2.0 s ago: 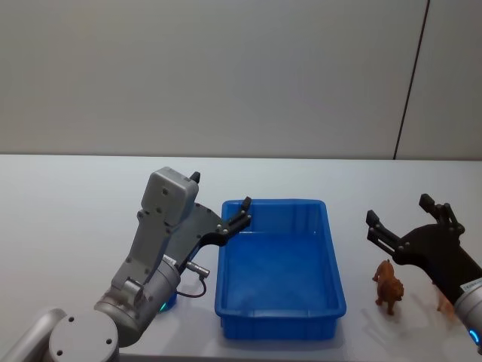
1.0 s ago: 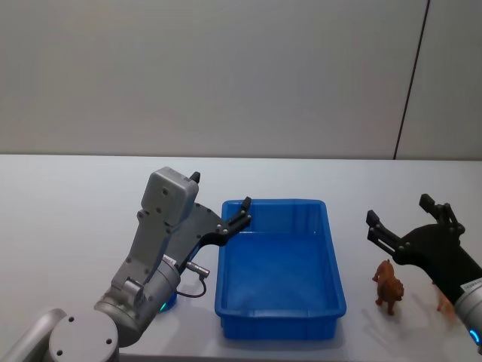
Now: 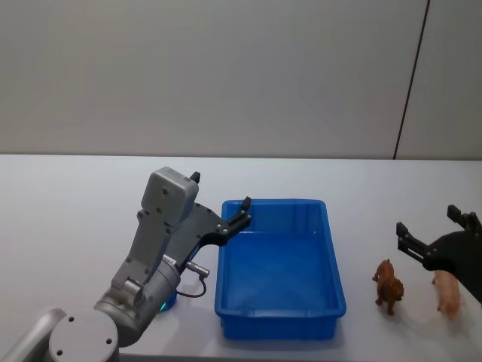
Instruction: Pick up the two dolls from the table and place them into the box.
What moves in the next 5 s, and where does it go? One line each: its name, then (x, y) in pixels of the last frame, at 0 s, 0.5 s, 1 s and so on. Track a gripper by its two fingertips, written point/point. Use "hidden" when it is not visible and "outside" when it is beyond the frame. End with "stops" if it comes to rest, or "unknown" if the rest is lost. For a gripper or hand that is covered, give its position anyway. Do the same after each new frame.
pink toy pig: (447, 289) (447, 289) (447, 289) (447, 289) (446, 288) (444, 271) (441, 251) (405, 205) (346, 196) (309, 256) (297, 287)
robot's right gripper: (397, 230)/(445, 213) (408, 252)/(454, 233) (424, 267)/(469, 249) (425, 289)/(469, 273) (420, 299)/(455, 286) (429, 294)/(445, 289) (427, 262)/(444, 256) (395, 217)/(411, 210) (334, 208)/(348, 199) (278, 240)/(300, 223) (266, 248)/(301, 220)

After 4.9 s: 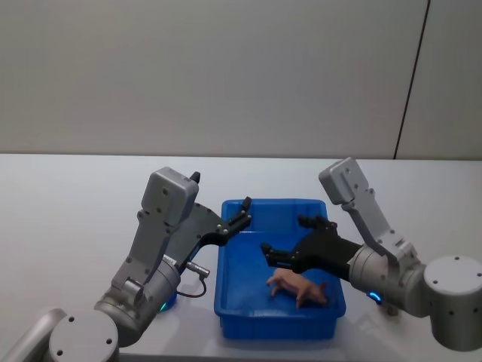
brown toy lion: (389, 286) (389, 286) (389, 286) (389, 286) (389, 286) (389, 286) (386, 285) (377, 258) (367, 225) (333, 196) (309, 219)
robot's right gripper: (264, 250)/(298, 223) (289, 235)/(326, 208) (328, 238)/(369, 212) (360, 260)/(401, 236) (373, 286)/(413, 263) (366, 300)/(404, 278) (366, 299)/(394, 285) (370, 287)/(388, 278) (358, 243)/(377, 233) (323, 213)/(341, 202) (300, 224)/(319, 211)

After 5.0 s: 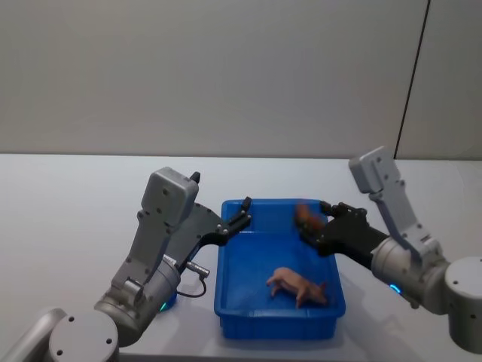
brown toy lion: (309, 219) (265, 262) (265, 266) stops
robot's left gripper: (195, 175)/(243, 198) (195, 175)/(243, 198) (195, 175)/(243, 198) (180, 178)/(229, 202) (87, 209)/(138, 232) (6, 255)/(55, 277) (1, 254)/(44, 276) (24, 253)/(61, 277) (60, 257)/(92, 286) (90, 259)/(117, 290) (113, 261)/(138, 293)
robot's right gripper: (300, 224)/(319, 211) (289, 235)/(323, 210) (320, 230)/(358, 204) (343, 237)/(380, 210) (350, 238)/(387, 211) stops

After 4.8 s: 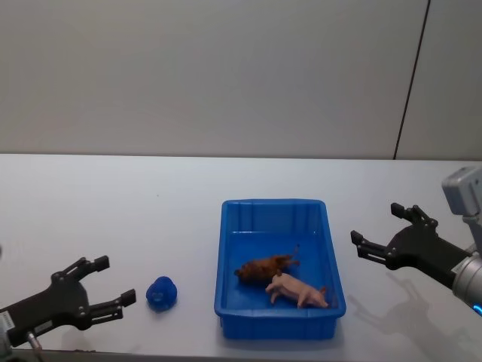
small round blue toy: (161, 293) (161, 293) (161, 293) (161, 293) (161, 293) (161, 292) (162, 271) (179, 245) (207, 230) (232, 236) (246, 286)
robot's left gripper: (105, 260)/(131, 292) (124, 262)/(148, 294) (139, 266)/(163, 299) (152, 269)/(174, 303) (155, 272)/(177, 306) (159, 279)/(172, 300) (157, 261)/(168, 279) (174, 227)/(183, 242) (209, 218)/(216, 230) (238, 213)/(243, 224) (256, 198)/(269, 228)

